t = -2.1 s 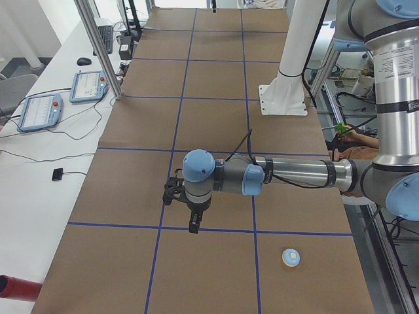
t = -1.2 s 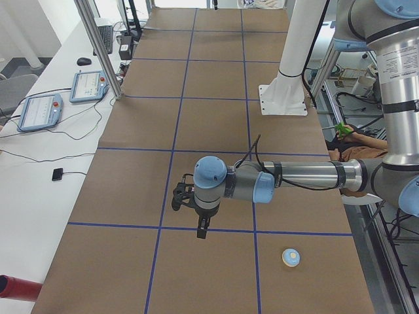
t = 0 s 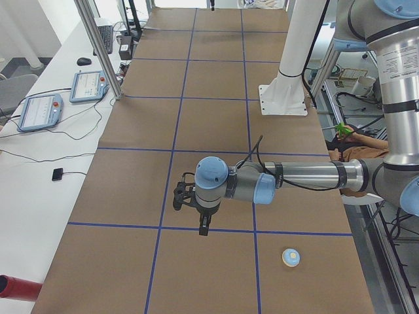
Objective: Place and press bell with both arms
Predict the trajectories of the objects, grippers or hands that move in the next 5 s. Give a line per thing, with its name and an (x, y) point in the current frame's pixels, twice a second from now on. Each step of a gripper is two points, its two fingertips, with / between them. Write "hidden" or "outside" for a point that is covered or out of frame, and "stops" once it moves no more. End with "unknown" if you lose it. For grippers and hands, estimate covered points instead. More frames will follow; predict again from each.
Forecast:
robot's left gripper: (204, 231)/(207, 207) (206, 229)/(210, 206) (230, 243)/(233, 221) (251, 252)/(255, 230) (267, 259)/(271, 237) (275, 264)/(279, 242) (280, 267)/(285, 245) (285, 269)/(287, 246) stops

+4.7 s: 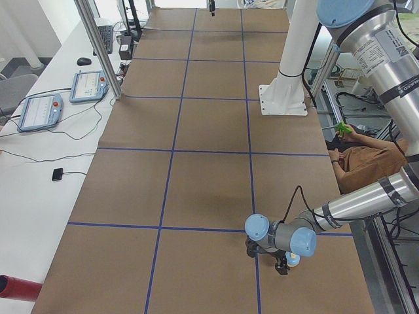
blue and white bell: (291, 257) (291, 258) (291, 258) (291, 258) (282, 243) (273, 227) (259, 205) (230, 164) (203, 124) (207, 110) (210, 96)
robot's left gripper: (287, 269)/(287, 246) (287, 268)/(287, 246) (289, 269)/(288, 247) (290, 266)/(290, 250) (290, 261)/(289, 245) (277, 241)/(277, 226) (256, 212)/(258, 198) (222, 170)/(224, 159) (200, 129)/(203, 120) (200, 101)/(202, 94) (208, 95)/(209, 89)

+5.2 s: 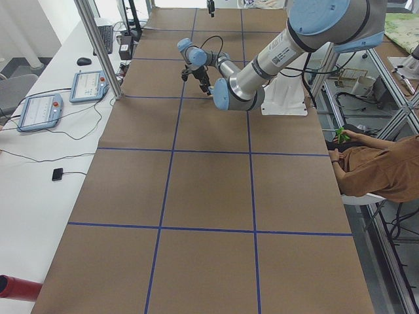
robot's left gripper: (210, 96)/(211, 89) (210, 99)/(211, 93) (210, 100)/(211, 94) (211, 101)/(212, 94) (207, 98)/(208, 89) (196, 92)/(197, 82) (189, 104)/(191, 92) (184, 114)/(187, 102) (184, 119)/(186, 106) stops
robot's right gripper: (214, 18)/(211, 15) (214, 19)/(212, 15) (214, 19)/(212, 15) (214, 19)/(212, 15) (213, 19)/(211, 15) (206, 22)/(203, 18) (196, 37)/(194, 32) (203, 64)/(202, 59) (211, 79)/(211, 79) (212, 90)/(212, 90) (214, 93)/(214, 93)

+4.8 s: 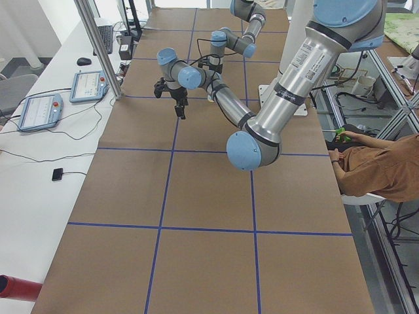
robot's left gripper: (184, 119)/(187, 107) (184, 119)/(187, 106) (184, 118)/(187, 105) (184, 120)/(187, 107) (180, 139)/(185, 124) (175, 168)/(185, 152) (174, 179)/(184, 162) (170, 205)/(182, 185) (169, 235)/(178, 211) (162, 231)/(169, 206) (159, 229)/(167, 204)
robot's right gripper: (213, 92)/(213, 92) (215, 94)/(215, 94) (213, 90)/(213, 90) (206, 64)/(206, 64) (202, 39)/(203, 38) (203, 18)/(203, 13) (206, 8)/(205, 4) (206, 5)/outside stops

